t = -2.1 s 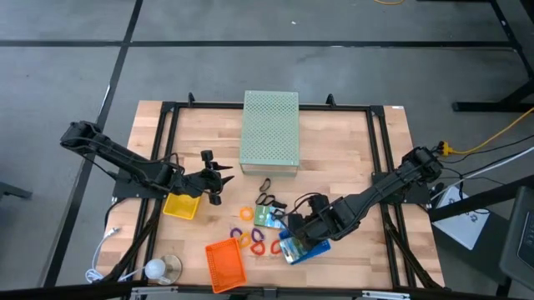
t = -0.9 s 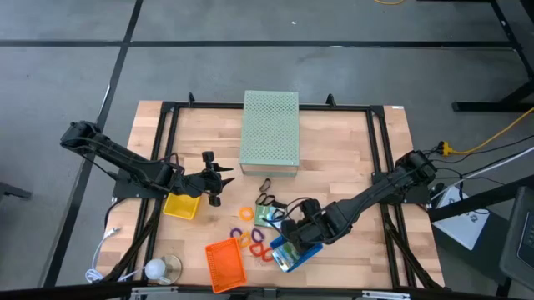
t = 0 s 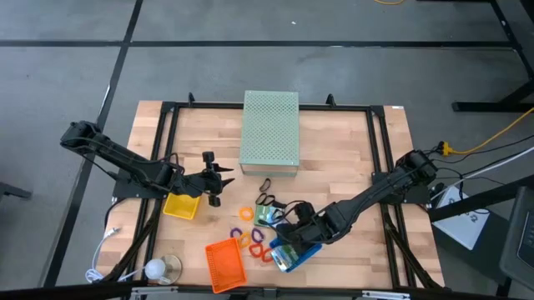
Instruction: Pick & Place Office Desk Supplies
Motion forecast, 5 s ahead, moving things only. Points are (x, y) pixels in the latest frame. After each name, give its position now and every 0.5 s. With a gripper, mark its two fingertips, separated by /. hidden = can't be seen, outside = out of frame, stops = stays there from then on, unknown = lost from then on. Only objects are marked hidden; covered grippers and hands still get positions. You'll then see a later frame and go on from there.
green and blue blister pack: (270, 217) (270, 217) (270, 217) (270, 217) (270, 217) (270, 217) (278, 217) (285, 217) stops
robot's left gripper: (234, 171)/(235, 179) (234, 171)/(235, 179) (236, 172)/(237, 180) (242, 170)/(242, 178) stops
robot's right gripper: (289, 236)/(294, 236) (282, 238)/(291, 237) (273, 232)/(278, 229) (276, 200)/(279, 195) (276, 204)/(276, 203) (277, 214)/(277, 214) (280, 207)/(280, 207) (291, 177)/(291, 177) (281, 191)/(281, 191) (271, 197)/(271, 197) (265, 202)/(265, 202)

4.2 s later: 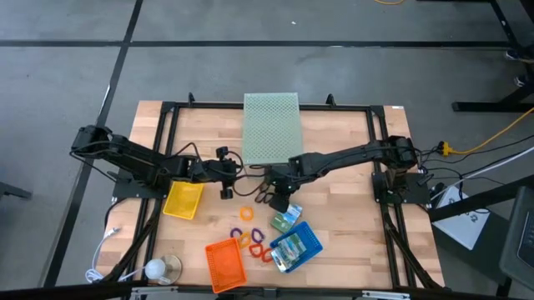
robot's left gripper: (244, 168)/(245, 175) (244, 168)/(245, 176) (243, 169)/(243, 176) (241, 171)/(242, 179) (235, 178)/(234, 186) (234, 178)/(234, 186) (233, 177)/(233, 185) (231, 168)/(231, 176) (230, 162)/(231, 169) stops
robot's right gripper: (277, 193)/(277, 193) (268, 199)/(268, 199) (264, 207)/(264, 207) (263, 215)/(263, 215) (273, 221)/(273, 221) (285, 215)/(286, 215) (296, 210)/(296, 209) (318, 200)/(318, 199) (314, 199)/(315, 197) (302, 207)/(303, 203) (293, 210)/(294, 207)

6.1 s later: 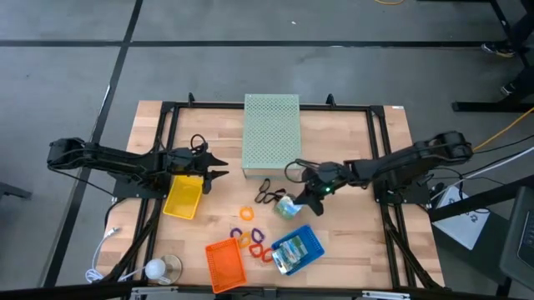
green and blue blister pack: (288, 207) (292, 203) (302, 213) (305, 231) (303, 241) (299, 244) (296, 245) (296, 246) (296, 246) hidden hidden
robot's right gripper: (293, 203)/(293, 203) (298, 195)/(298, 195) (300, 216)/(300, 216) (307, 232)/(307, 232) (311, 235)/(311, 235) (306, 238)/(306, 238) (297, 245)/(297, 245) (296, 247)/(299, 245) (295, 239)/(301, 234) (270, 245)/(270, 245) (265, 267)/(265, 267)

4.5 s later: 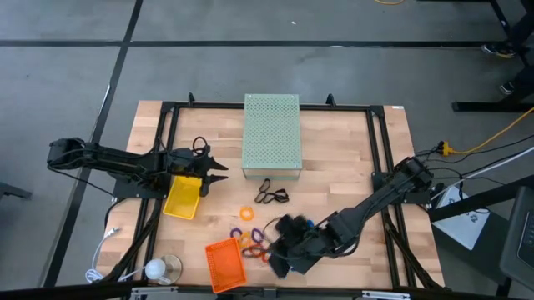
blue plastic basket: (301, 245) (303, 245) (312, 235) (324, 223) (332, 216) (339, 210) stops
green and blue blister pack: hidden hidden hidden (325, 221) (330, 216) (337, 211) stops
robot's left gripper: (229, 168)/(229, 176) (229, 168)/(229, 176) (229, 169)/(229, 176) (229, 169)/(229, 176) (229, 169)/(228, 176) (228, 169)/(228, 176) (232, 174)/(230, 182) (246, 154)/(247, 162) (261, 168)/(261, 176) (255, 171)/(255, 179) (260, 184)/(260, 186)
robot's right gripper: (270, 245)/(270, 245) (265, 267)/(265, 267) (288, 259)/(288, 259) (307, 244)/(307, 244) (327, 230)/(327, 230) (314, 229)/(314, 229) (296, 195)/(296, 195) (315, 183)/(315, 183) (300, 213)/(300, 213) (300, 219)/(300, 219) (298, 214)/(298, 214)

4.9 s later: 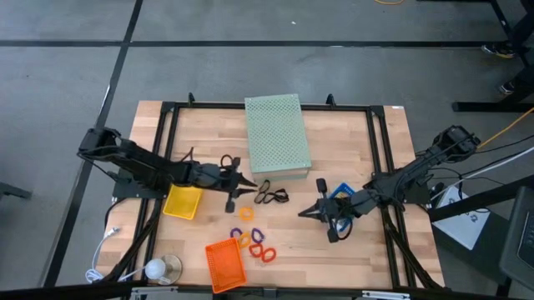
orange hair tie: (246, 213) (246, 213) (246, 213) (246, 213) (246, 213) (246, 213) (246, 213) (245, 215) (236, 204) (200, 192) (190, 194)
robot's left gripper: (258, 188)/(258, 191) (258, 173)/(258, 174) (251, 169)/(251, 169) (250, 179)/(250, 179) (246, 201)/(245, 208) (246, 203)/(246, 213) (248, 206)/(247, 216) (248, 209)/(248, 210) (241, 198)/(241, 198) (201, 186)/(201, 186) (183, 186)/(184, 188)
robot's right gripper: (299, 216)/(299, 215) (297, 212)/(297, 212) (298, 215)/(298, 214) (298, 217)/(298, 216) (298, 216)/(298, 215) (298, 216)/(297, 212) (297, 214)/(296, 205) stops

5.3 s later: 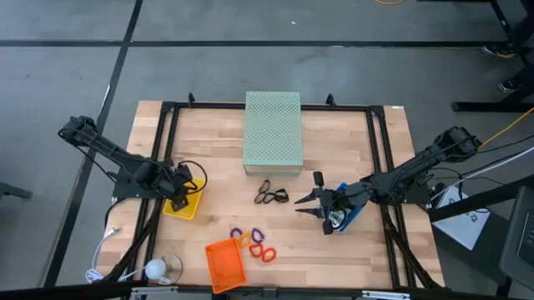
robot's left gripper: (185, 184)/(187, 190) (225, 198)/(224, 205) (239, 218)/(237, 224) (258, 222)/(255, 228) (262, 227)/(258, 233) (263, 229)/(260, 236) (264, 229)/(261, 235) (265, 226)/(262, 233) (266, 225)/(265, 227) (256, 218)/(256, 218) (220, 196)/(220, 196)
robot's right gripper: (295, 210)/(294, 204) (295, 210)/(294, 204) (295, 210)/(294, 204) (296, 211)/(295, 205) (304, 209)/(303, 203) (327, 208)/(325, 202) (323, 197)/(322, 191) (326, 199)/(325, 193) (341, 197)/(338, 192) (341, 198)/(339, 193) (345, 209)/(342, 204)

